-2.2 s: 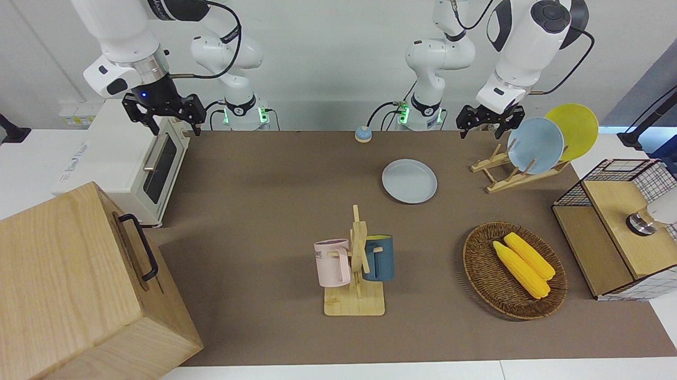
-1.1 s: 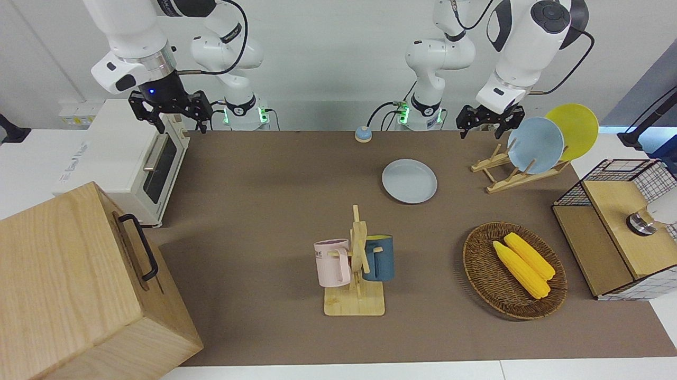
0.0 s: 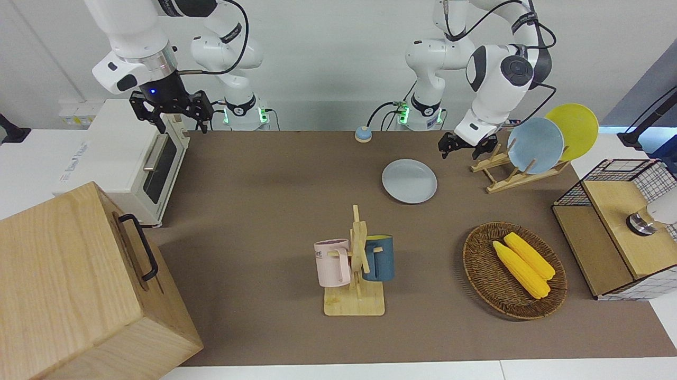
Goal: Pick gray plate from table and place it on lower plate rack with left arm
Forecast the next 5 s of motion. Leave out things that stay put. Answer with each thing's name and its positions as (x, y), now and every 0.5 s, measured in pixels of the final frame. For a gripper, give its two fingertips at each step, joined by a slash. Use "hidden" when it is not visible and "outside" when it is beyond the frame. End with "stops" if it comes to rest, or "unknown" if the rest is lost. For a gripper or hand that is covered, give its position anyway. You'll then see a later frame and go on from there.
gray plate: (409, 180) (409, 180) (409, 180) (409, 180) (409, 180) (409, 181) (407, 182) (407, 182) (406, 182) (408, 176) (413, 166)
robot's left gripper: (445, 157)/(472, 158) (434, 166)/(460, 167) (425, 173)/(450, 174) (418, 178)/(443, 179) (417, 181)/(441, 181) (425, 183)/(433, 183) (430, 183)/(431, 183) (429, 183)/(431, 183) (429, 182)/(431, 182) (434, 171)/(435, 171) (442, 155)/(442, 155)

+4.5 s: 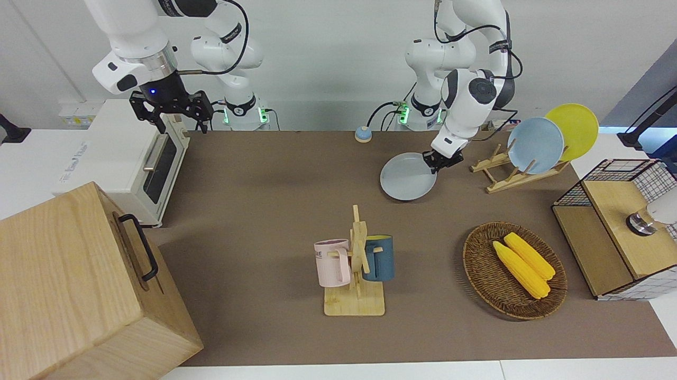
gray plate: (408, 176) (413, 166) (422, 156) (454, 150) (476, 143) (491, 142) (507, 140) (512, 141) (514, 144) (515, 147) (511, 154)
robot's left gripper: (435, 170)/(435, 170) (443, 154)/(443, 154) (460, 147)/(461, 147) (482, 137)/(482, 137) (503, 124)/(503, 124) (519, 120)/(520, 119) (534, 116)/(535, 116) (536, 119)/(536, 119) (535, 123)/(536, 122) (533, 125)/(533, 125) (529, 129)/(529, 129)

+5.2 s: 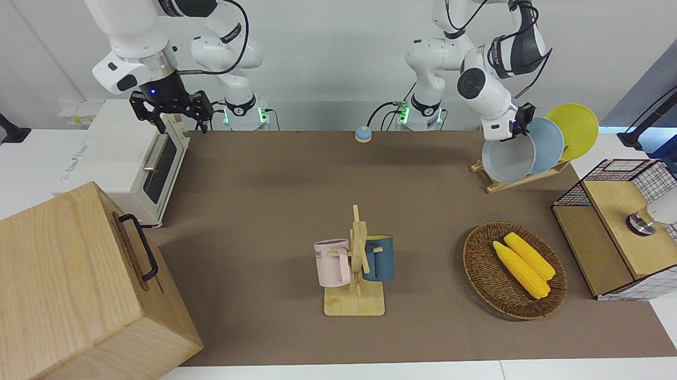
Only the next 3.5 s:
robot's left gripper: (525, 133)/(526, 132) (522, 138)/(523, 137) (521, 139)/(522, 138) (511, 147)/(528, 131) (508, 149)/(529, 128) (497, 150)/(521, 130) (476, 142)/(504, 128) (456, 130)/(487, 129)

